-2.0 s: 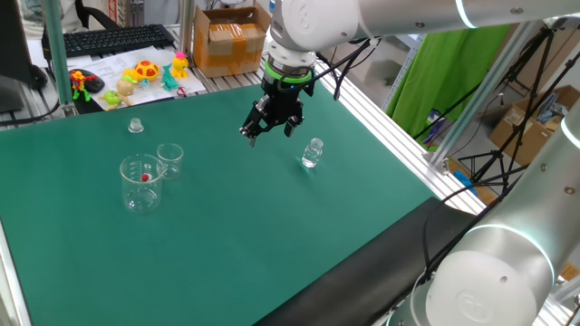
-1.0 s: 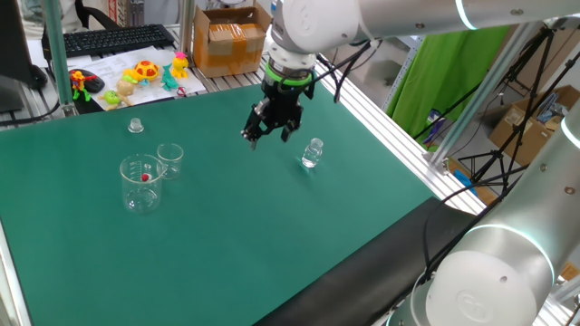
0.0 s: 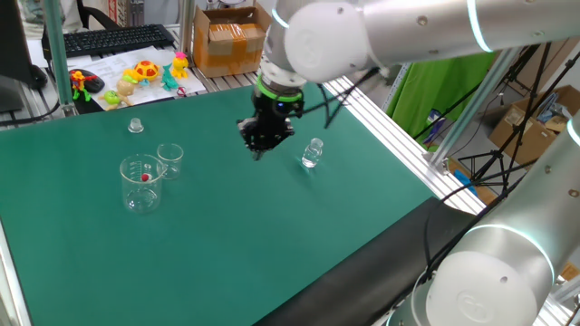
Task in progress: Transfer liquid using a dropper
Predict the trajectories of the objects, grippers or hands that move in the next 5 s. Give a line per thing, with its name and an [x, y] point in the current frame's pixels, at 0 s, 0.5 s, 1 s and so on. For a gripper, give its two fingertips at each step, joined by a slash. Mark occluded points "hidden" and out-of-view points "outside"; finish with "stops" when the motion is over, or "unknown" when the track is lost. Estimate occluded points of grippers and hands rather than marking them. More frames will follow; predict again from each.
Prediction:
gripper: [253, 159]/[254, 159] [231, 162]/[231, 162] [209, 172]/[209, 172] [210, 173]/[210, 173] [210, 173]/[210, 173] [206, 174]/[208, 174] [177, 177]/[194, 175] [155, 183]/[175, 182] [146, 183]/[167, 183] [138, 188]/[168, 188] [129, 187]/[160, 188]

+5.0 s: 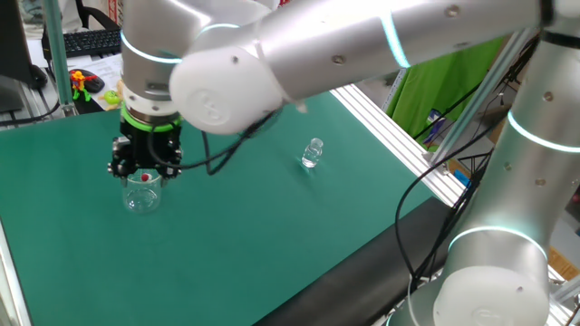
glass dropper with red bulb: [139, 187] [139, 187] [139, 187] [139, 187] [138, 187] [138, 187] [138, 187] [138, 187] [138, 187] [139, 181] [141, 173]
gripper: [124, 184]/[155, 185] [126, 183]/[156, 183] [135, 184]/[145, 184] [133, 182]/[148, 182] [132, 180]/[149, 180] [136, 180]/[146, 180] [136, 180]/[146, 180] [140, 180]/[141, 180] [141, 179]/[142, 178] [143, 168]/[143, 168] [146, 158]/[146, 158]

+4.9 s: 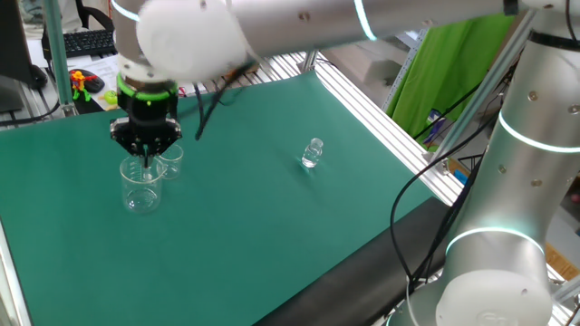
glass dropper with red bulb: [140, 176] [146, 160] [157, 149] [182, 142] [207, 135] [222, 131] [221, 132] [223, 130] [232, 125] [243, 121] [278, 114]
gripper: [144, 162]/[145, 162] [151, 147]/[152, 147] [166, 132]/[167, 132] [185, 122]/[186, 122] [219, 123]/[220, 123] [226, 118]/[227, 117] [227, 119]/[228, 119] [227, 119]/[228, 119] [234, 113]/[234, 113] [256, 103]/[256, 103] [292, 95]/[293, 95]

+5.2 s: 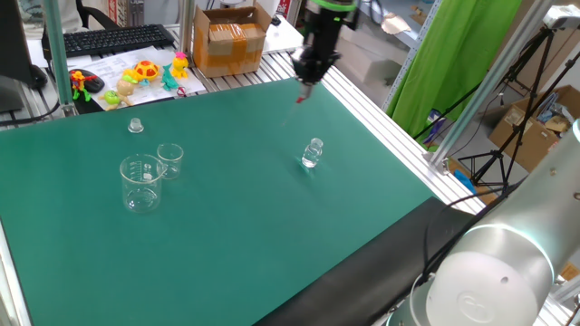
glass dropper with red bulb: [292, 111] [304, 114] [304, 114] [305, 114] [309, 114] [316, 113] [323, 114] [331, 116] [333, 119] [331, 122] [329, 127]
gripper: [303, 97]/[303, 97] [316, 100]/[317, 100] [316, 100]/[317, 100] [316, 100]/[317, 100] [319, 99]/[320, 99] [330, 98]/[330, 98] [341, 99]/[341, 99] [347, 101]/[347, 100] [350, 104]/[350, 104] [348, 108]/[348, 108] [347, 113]/[347, 113]

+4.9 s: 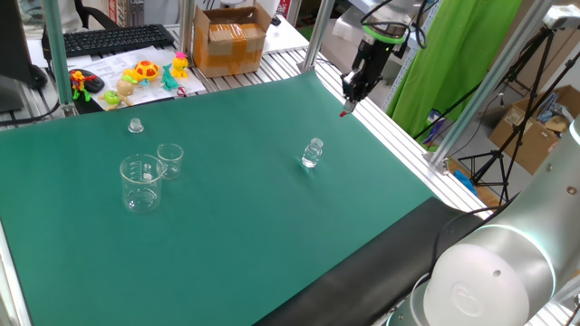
glass dropper with red bulb: [330, 126] [328, 130] [325, 136] [325, 137] [325, 138] [328, 131] [331, 122] [332, 123] [333, 125] [332, 130] [330, 134]
gripper: [347, 112]/[348, 112] [345, 115]/[346, 115] [344, 121]/[344, 121] [343, 125]/[343, 125] [343, 122]/[344, 122] [345, 117]/[345, 117] [349, 108]/[349, 108] [351, 107]/[351, 107] [353, 110]/[353, 110] [352, 117]/[352, 116] [349, 122]/[349, 122]

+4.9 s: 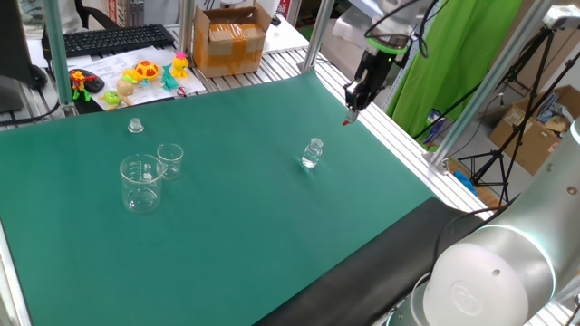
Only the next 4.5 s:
gripper: [349, 122]/[349, 122] [344, 126]/[345, 126] [342, 126]/[343, 126] [340, 124]/[340, 124] [340, 125]/[340, 124] [337, 125]/[344, 123] [333, 118]/[352, 113] [335, 119]/[353, 114] [338, 120]/[352, 116] [340, 120]/[350, 116]

